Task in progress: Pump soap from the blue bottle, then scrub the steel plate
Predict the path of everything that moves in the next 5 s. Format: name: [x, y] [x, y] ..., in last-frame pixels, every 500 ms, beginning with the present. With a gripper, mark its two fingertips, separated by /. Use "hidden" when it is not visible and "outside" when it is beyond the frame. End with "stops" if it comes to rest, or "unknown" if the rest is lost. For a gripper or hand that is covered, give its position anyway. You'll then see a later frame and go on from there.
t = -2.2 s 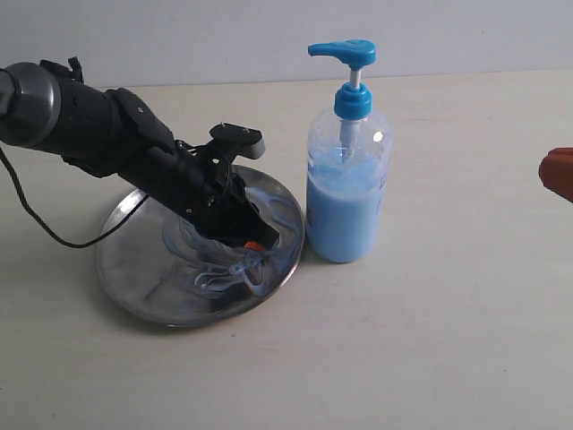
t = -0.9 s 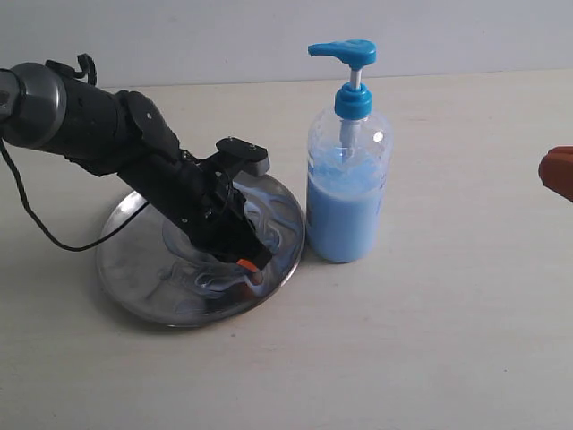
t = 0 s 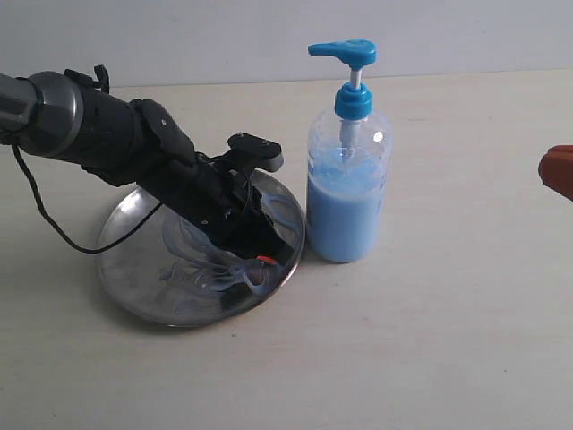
robot's left gripper: [280, 256]/[281, 256] [265, 253]/[265, 253] [261, 264]/[261, 264] [270, 242]/[271, 243] [257, 270]/[258, 270] [266, 261]/[266, 261] [277, 250]/[278, 250] [273, 241]/[274, 242] [245, 266]/[246, 266] [265, 250]/[266, 251] [273, 269]/[273, 269]

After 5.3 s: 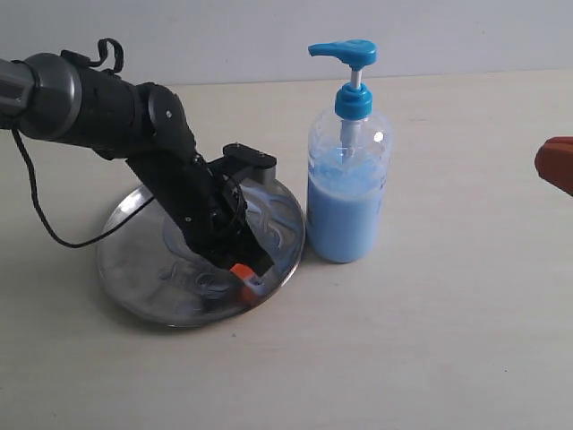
robot's left gripper: [255, 279]/[255, 280] [254, 253]/[254, 253] [272, 284]/[273, 284] [249, 255]/[249, 255] [262, 267]/[263, 267] [246, 264]/[247, 264] [260, 248]/[260, 248] [241, 266]/[241, 267] [265, 238]/[266, 239] [254, 273]/[254, 273] [276, 253]/[276, 253]

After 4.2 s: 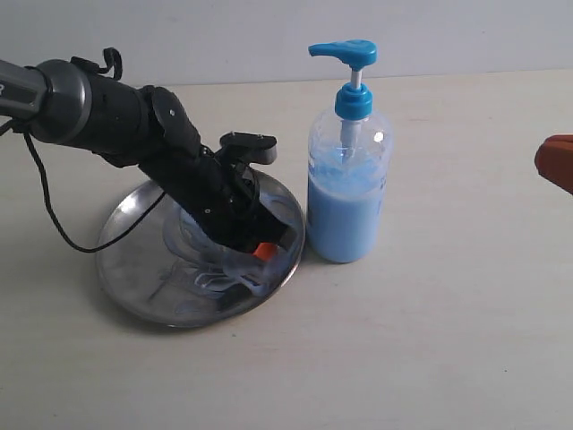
robot's left gripper: [275, 261]/[276, 261] [251, 247]/[252, 247] [260, 268]/[261, 268] [254, 239]/[255, 239] [260, 257]/[260, 257] [266, 245]/[267, 245] [268, 273]/[268, 274] [237, 233]/[238, 233] [225, 149]/[225, 149] [203, 58]/[203, 58] outside
robot's right gripper: [536, 152]/[537, 151] [535, 152]/[535, 152] [555, 140]/[556, 139] [559, 147]/[559, 146] [559, 148]/[559, 147] [559, 148]/[559, 147] [559, 151]/[560, 150] [559, 154]/[560, 153] [558, 156]/[559, 155] [543, 165]/[544, 164] [541, 167]/[541, 167]

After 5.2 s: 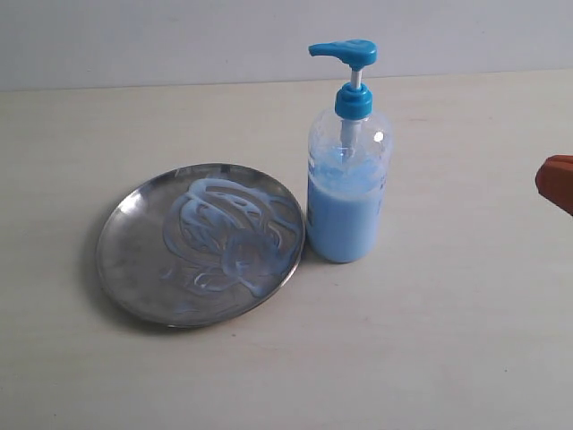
robot's right gripper: [537, 171]/[538, 171] [537, 163]/[538, 163] [537, 159]/[538, 159] [537, 159]/[538, 158] [537, 154]/[538, 154] stops

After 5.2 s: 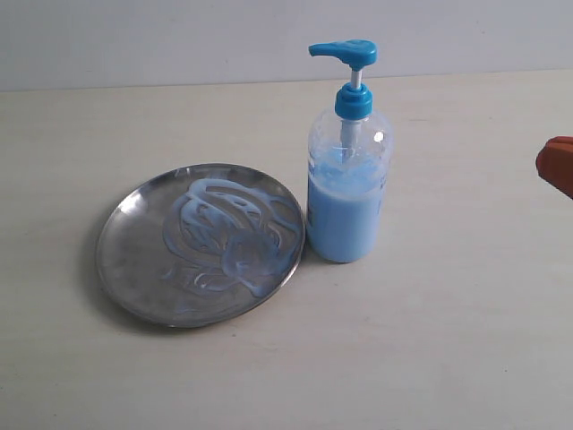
robot's right gripper: [537, 153]/[538, 152] [562, 141]/[563, 140] outside outside outside stops

